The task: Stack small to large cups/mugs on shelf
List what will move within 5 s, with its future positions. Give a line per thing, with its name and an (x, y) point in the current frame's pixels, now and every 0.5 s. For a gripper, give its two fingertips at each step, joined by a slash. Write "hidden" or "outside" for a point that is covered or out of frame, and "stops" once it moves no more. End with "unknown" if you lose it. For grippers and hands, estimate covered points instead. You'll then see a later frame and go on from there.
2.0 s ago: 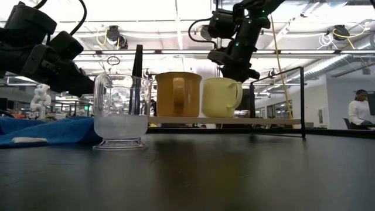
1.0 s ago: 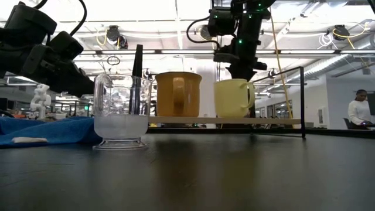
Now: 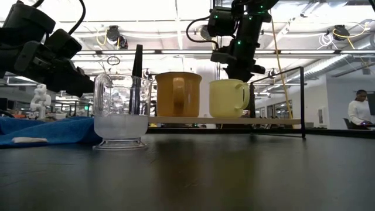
left gripper: (99, 89)/(96, 91) (99, 89)/(96, 91) (99, 89)/(96, 91) (99, 89)/(96, 91) (99, 89)/(96, 91) (99, 89)/(96, 91) (99, 89)/(96, 91) (99, 89)/(96, 91) (99, 90)/(96, 91) (101, 85)/(98, 87) (102, 82)/(99, 84)
right gripper: (232, 92)/(235, 93) (232, 92)/(235, 93) (229, 92)/(233, 93) (227, 91)/(232, 93) (226, 86)/(231, 88) (227, 67)/(233, 71) (228, 68)/(234, 71) (229, 68)/(235, 71) (238, 51)/(241, 53) (257, 11)/(262, 11) (280, 15)/(284, 15)

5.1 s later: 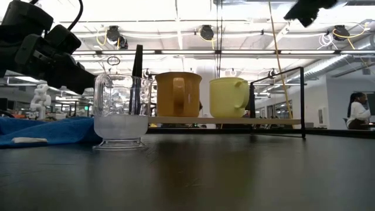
left gripper: (103, 81)/(100, 84) (104, 80)/(101, 82) (104, 80)/(101, 82) (104, 80)/(101, 82) (103, 80)/(100, 82) (105, 67)/(102, 70) (111, 34)/(107, 37) (125, 11)/(121, 13) (151, 1)/(146, 0) (172, 34)/(143, 25) (167, 62)/(139, 55)
right gripper: (284, 18)/(288, 19) (298, 5)/(302, 8) (302, 19)/(307, 15) (304, 30)/(310, 22) (303, 31)/(307, 27) (302, 33)/(305, 31) (302, 36)/(305, 34) stops

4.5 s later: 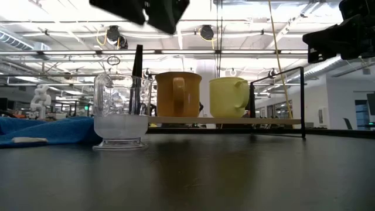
clear footed glass mug: (122, 111) (122, 111) (122, 111) (131, 103) (145, 90) (169, 64) (208, 18) (232, 22) (247, 13) (253, 3) (253, 17)
left gripper: (172, 34)/(143, 25) (167, 62)/(139, 55) (162, 89)/(134, 86) (163, 94)/(141, 92) (168, 84)/(155, 83) (179, 59)/(172, 59) (198, 10)/(192, 12) (230, 17)/(225, 19) (245, 9)/(241, 10) (251, 1)/(247, 2) (255, 15)/(251, 17)
right gripper: (302, 38)/(305, 36) (302, 39)/(305, 37) (302, 39)/(305, 37) (302, 39)/(305, 38) (302, 39)/(305, 38) (302, 37)/(305, 36) (302, 33)/(305, 31) (299, 37)/(302, 36) (299, 45)/(302, 44) (300, 51)/(303, 49) (300, 52)/(303, 50)

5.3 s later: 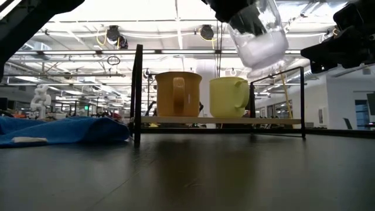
clear footed glass mug: (258, 38) (263, 78) (258, 99) (256, 103) (252, 109) (251, 113) stops
left gripper: (265, 33)/(260, 35) (272, 68)/(268, 69) (268, 86)/(263, 87) (266, 90)/(262, 92) (263, 96)/(259, 98) (262, 100)/(257, 101) (261, 102)/(255, 104) (258, 105)/(253, 107) (256, 77)/(250, 80) (254, 42)/(248, 45) (237, 13)/(233, 17)

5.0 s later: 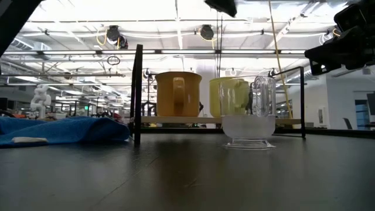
left gripper: (237, 13)/(233, 17) (197, 6)/(193, 10) outside outside (129, 26)/(125, 29) (115, 53)/(112, 56) (112, 62)/(109, 65) (112, 63)/(109, 66) stops
right gripper: (304, 54)/(307, 52) (304, 55)/(307, 53) (304, 55)/(307, 53) (306, 52)/(309, 51) (308, 50)/(311, 48) (308, 48)/(312, 46) (303, 27)/(306, 25) (285, 21)/(283, 30) (262, 30)/(262, 39) (249, 42)/(252, 48) (240, 55)/(246, 60)

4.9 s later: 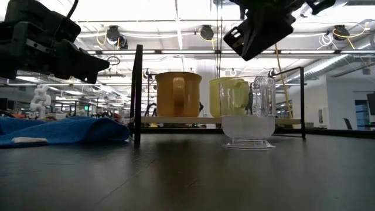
clear footed glass mug: (248, 113) (248, 113) (248, 113) (248, 113) (250, 113) (251, 113) (259, 82) (283, 59) (295, 68) (290, 83) (280, 86)
left gripper: (110, 63)/(107, 66) (109, 65)/(107, 68) (109, 67)/(107, 70) (109, 69)/(107, 71) stops
right gripper: (241, 54)/(246, 60) (238, 57)/(248, 58) (228, 66)/(243, 62) (227, 85)/(244, 81) (231, 97)/(245, 96) (229, 97)/(236, 98) (236, 71)/(240, 73) (260, 51)/(263, 53) (272, 58)/(275, 59) (269, 70)/(272, 72) (263, 73)/(266, 75)

